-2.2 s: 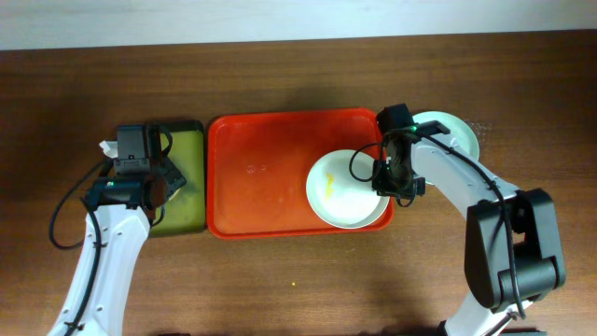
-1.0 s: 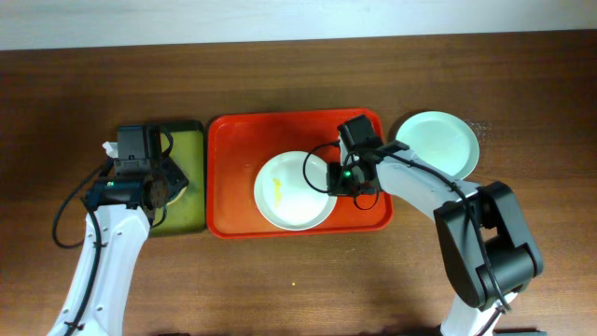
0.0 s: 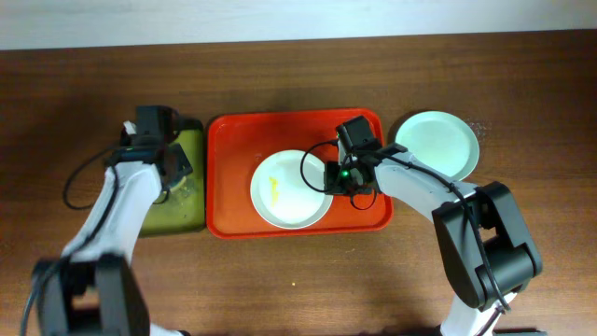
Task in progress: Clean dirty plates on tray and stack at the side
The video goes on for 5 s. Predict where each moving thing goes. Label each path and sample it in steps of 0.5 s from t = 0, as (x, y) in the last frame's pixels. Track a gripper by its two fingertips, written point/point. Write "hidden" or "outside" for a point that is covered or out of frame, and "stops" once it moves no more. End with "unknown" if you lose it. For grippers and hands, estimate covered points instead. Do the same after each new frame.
white plate: (291, 189) (289, 191) (288, 192) (284, 193) (282, 193) (285, 195) (290, 199) hidden (330, 104) (346, 107) (406, 126)
green and yellow sponge: (174, 181) (218, 188) (262, 194) (274, 192) (278, 203) (246, 199) (184, 176) (156, 183) (161, 192) (155, 188) (155, 188)
robot's left gripper: (165, 173)/(165, 173) (250, 175)/(250, 175) (288, 185)/(288, 185) (242, 190)/(242, 190) (289, 200)/(289, 200) (243, 194)/(243, 194) (175, 166)/(175, 166) (150, 175)/(150, 175) (147, 199)/(170, 181) (116, 171)/(155, 140) (116, 172)/(155, 141)
robot's right gripper: (331, 187)/(331, 187) (325, 187)/(325, 187) (325, 187)/(325, 187) (320, 190)/(320, 190) (321, 190)/(321, 190) (321, 190)/(321, 190) (330, 192)/(331, 192) (343, 109)/(343, 109) (338, 82)/(338, 82) (303, 113)/(303, 112) (462, 128)/(462, 128)

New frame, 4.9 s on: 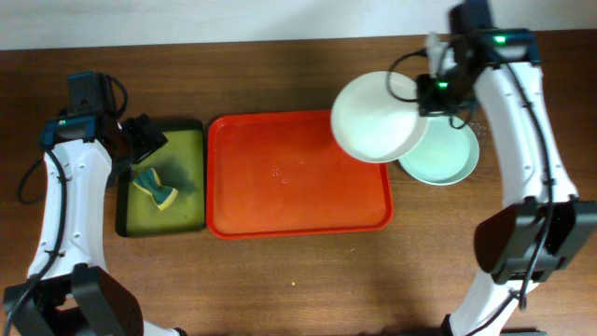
white plate: (380, 117) (444, 141) (436, 146) stops
robot's left gripper: (116, 172)/(155, 141) (116, 172)/(155, 141) (116, 172)/(155, 141) (116, 172)/(155, 141) (116, 172)/(155, 141) (116, 172)/(155, 141) (116, 172)/(155, 141) (116, 172)/(155, 141) (116, 173)/(156, 143) (135, 202)/(187, 186) (157, 219)/(210, 221)
robot's right gripper: (421, 109)/(421, 109) (477, 152)/(489, 157) (450, 152)/(497, 163) (432, 199)/(487, 195) (404, 228)/(454, 207) (404, 206)/(454, 192) (415, 204)/(464, 198) stops

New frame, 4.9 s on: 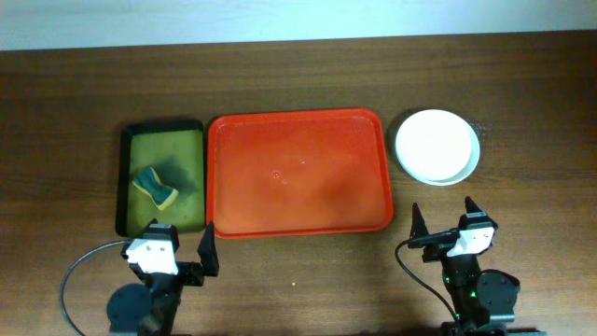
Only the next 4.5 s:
robot's left gripper: (158, 220)/(210, 222) (159, 206)/(212, 210) (148, 199)/(205, 203) (153, 213)/(205, 212) (144, 216)/(195, 210) stops

